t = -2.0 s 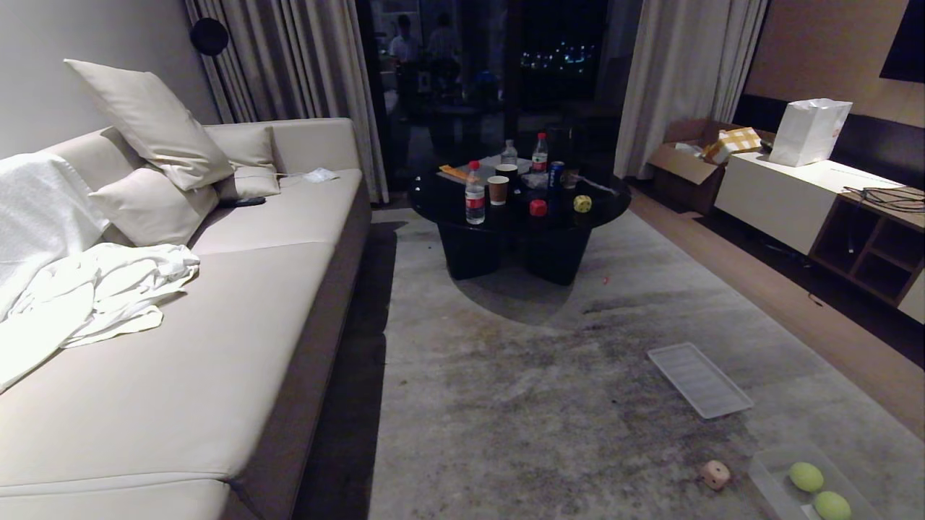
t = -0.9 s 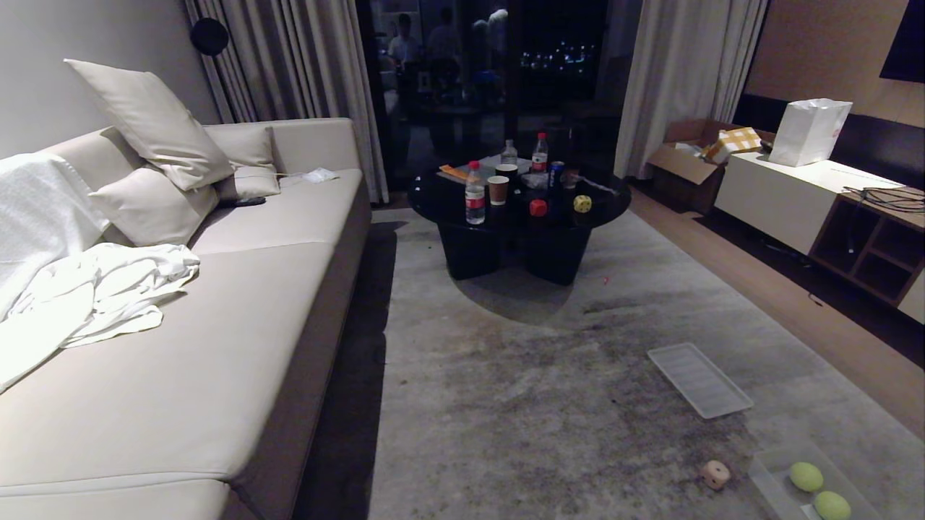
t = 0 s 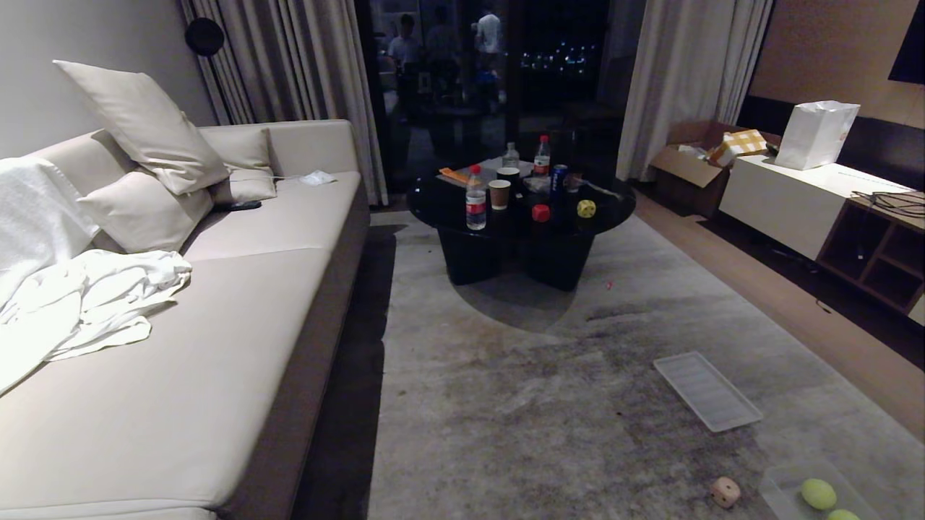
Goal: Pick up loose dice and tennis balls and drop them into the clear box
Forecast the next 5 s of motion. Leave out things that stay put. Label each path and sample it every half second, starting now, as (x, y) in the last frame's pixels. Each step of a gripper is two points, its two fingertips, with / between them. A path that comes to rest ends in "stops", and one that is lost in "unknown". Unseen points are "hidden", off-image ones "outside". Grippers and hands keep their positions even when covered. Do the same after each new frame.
peach die: (726, 491) hidden hidden hidden hidden (628, 480) (591, 459) (591, 437) (592, 415) (595, 394) (599, 376)
yellow die: (585, 208) (595, 220) (582, 224) (563, 226) (513, 227) (435, 227) (388, 224) (382, 195) (374, 166) (365, 131) (352, 93)

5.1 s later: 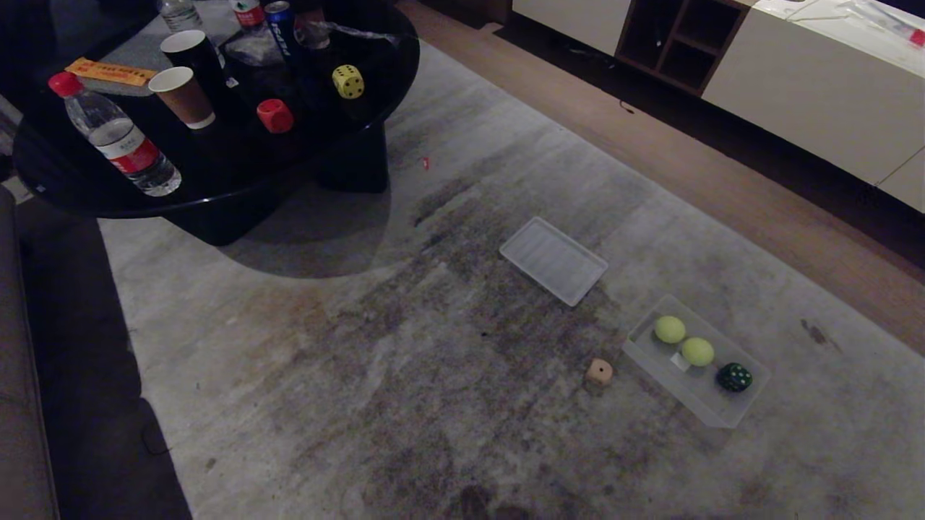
peach die: (600, 371) (606, 353) (614, 336) (623, 319) (632, 302) (639, 292) stops
yellow die: (348, 82) (329, 32) hidden hidden hidden hidden hidden hidden hidden hidden hidden
robot's right gripper: outside outside outside outside outside outside outside (867, 353)/(868, 353) (714, 305)/(728, 310) (654, 301)/(694, 314) (637, 286)/(684, 302)

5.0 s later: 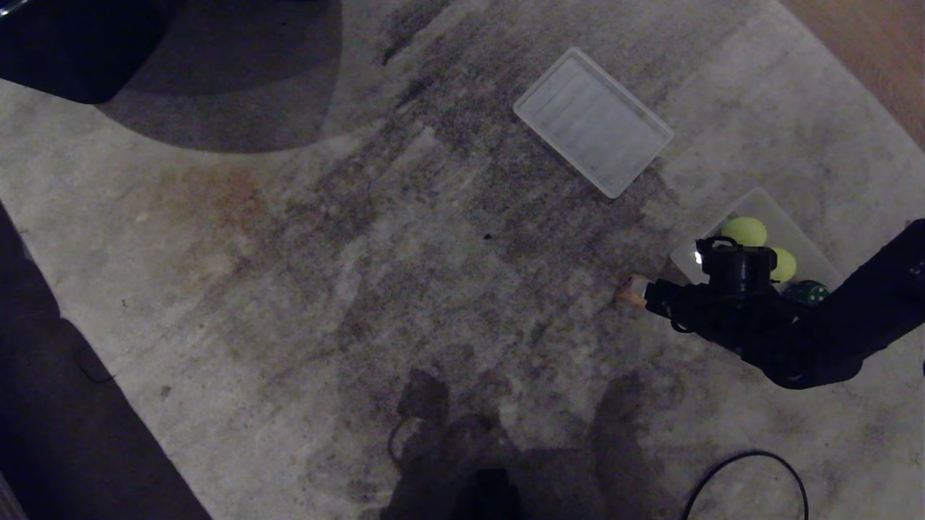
peach die: (640, 290) (630, 287) (637, 294) (651, 303) (693, 295) (730, 274) stops
robot's right gripper: (637, 286)/(684, 302) (625, 281)/(671, 302) (631, 285)/(656, 297) (639, 300)/(664, 311) (680, 288)/(709, 300) (742, 267)/(782, 283) (749, 249)/(808, 272) (807, 327)/(828, 332) (924, 503)/outside outside outside

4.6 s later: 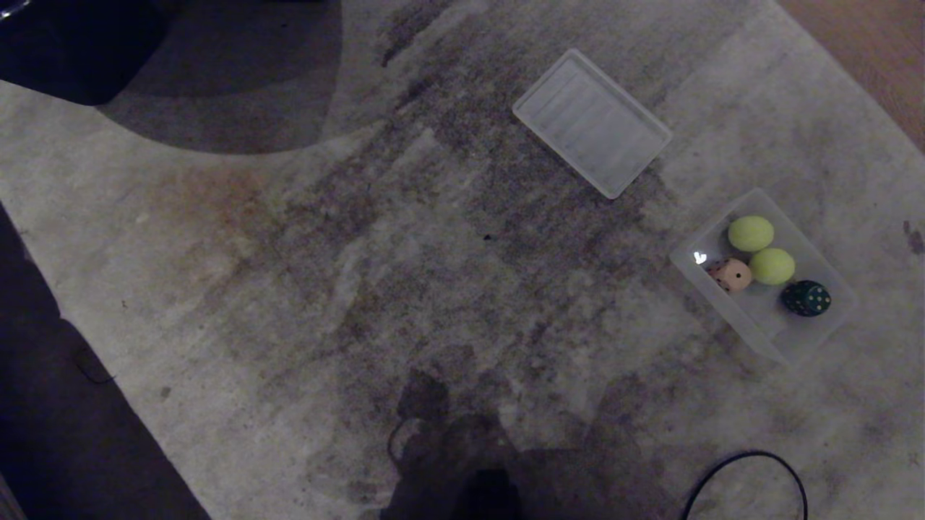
peach die: (734, 274) (734, 274) (723, 285) (711, 297) (699, 309) (686, 328) (675, 346) (667, 364) (661, 384) (656, 403) (654, 424)
yellow die: hidden hidden hidden hidden hidden (317, 4) (335, 50) (353, 95) (366, 133) (375, 167) (382, 197)

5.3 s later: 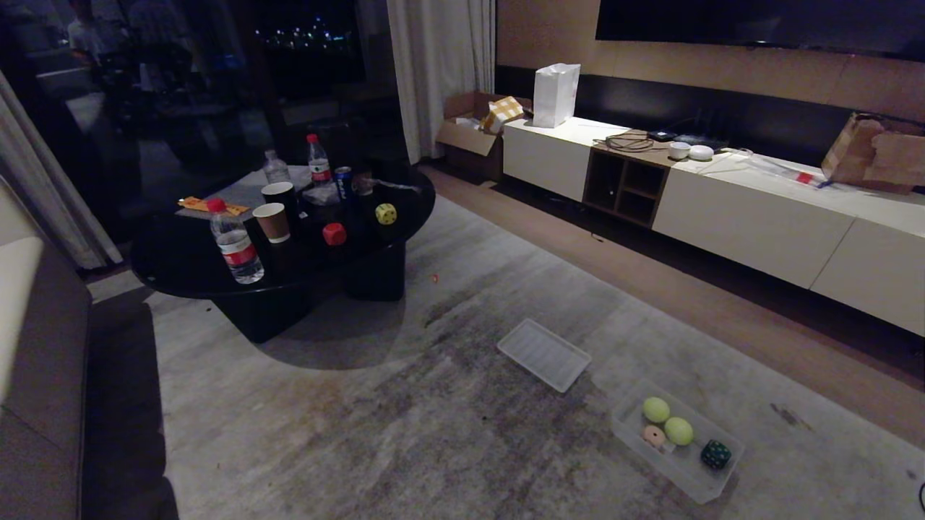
peach die: (653, 435) (655, 455) (702, 481) hidden hidden hidden hidden hidden hidden hidden hidden
yellow die: (386, 214) (393, 235) (442, 233) (530, 233) (578, 238) (587, 249) (598, 265) (613, 285) (629, 307) (649, 337) (674, 372)

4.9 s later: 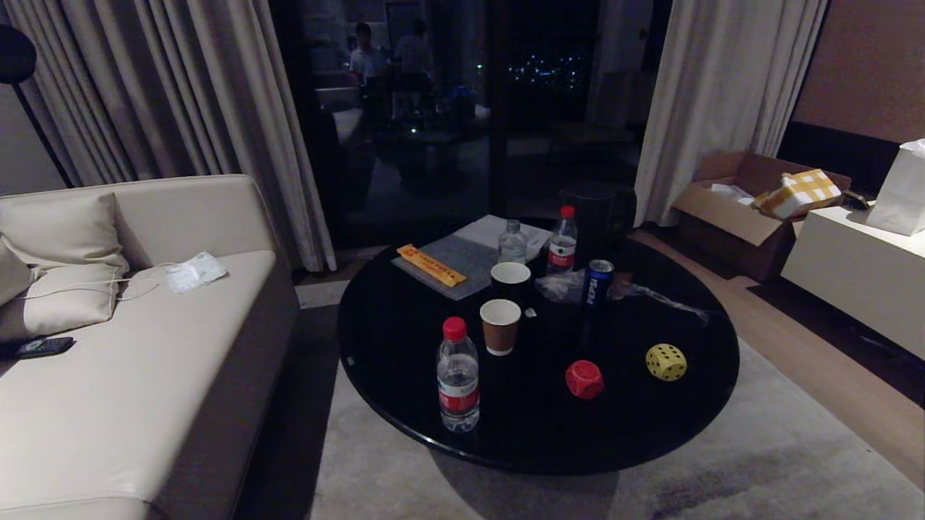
yellow die: (666, 361) (692, 400) (694, 403) (694, 403) (694, 403) (694, 403) (694, 403) (694, 403) (695, 402) (711, 408) (775, 428)
robot's right gripper: outside outside outside outside (841, 355)/(843, 356) (719, 362)/(757, 363) (692, 380)/(745, 378) (671, 386)/(728, 383) (672, 392)/(712, 390) (682, 396)/(712, 394) (740, 403)/(777, 400)

